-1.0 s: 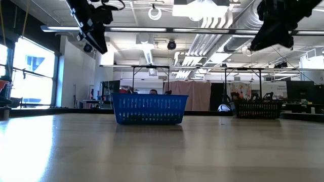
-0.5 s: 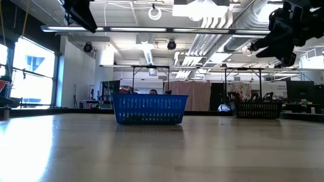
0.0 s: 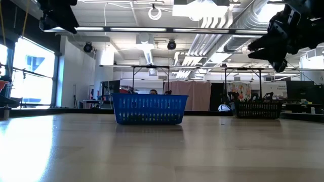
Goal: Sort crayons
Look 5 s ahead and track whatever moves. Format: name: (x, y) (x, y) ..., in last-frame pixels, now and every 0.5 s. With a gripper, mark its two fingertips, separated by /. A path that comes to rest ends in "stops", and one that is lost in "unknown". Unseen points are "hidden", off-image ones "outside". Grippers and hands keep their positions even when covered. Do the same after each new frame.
robot's left gripper: (77, 33)/(79, 28) (64, 42)/(66, 37) (59, 43)/(60, 38) (59, 44)/(60, 39) (63, 45)/(63, 42) (65, 45)/(64, 41) (78, 58)/(77, 54) (85, 65)/(83, 59) (77, 40)/(73, 31) stops
robot's right gripper: (250, 48)/(249, 56) (247, 51)/(245, 59) (244, 49)/(243, 57) (243, 52)/(242, 59) (247, 42)/(246, 50) stops

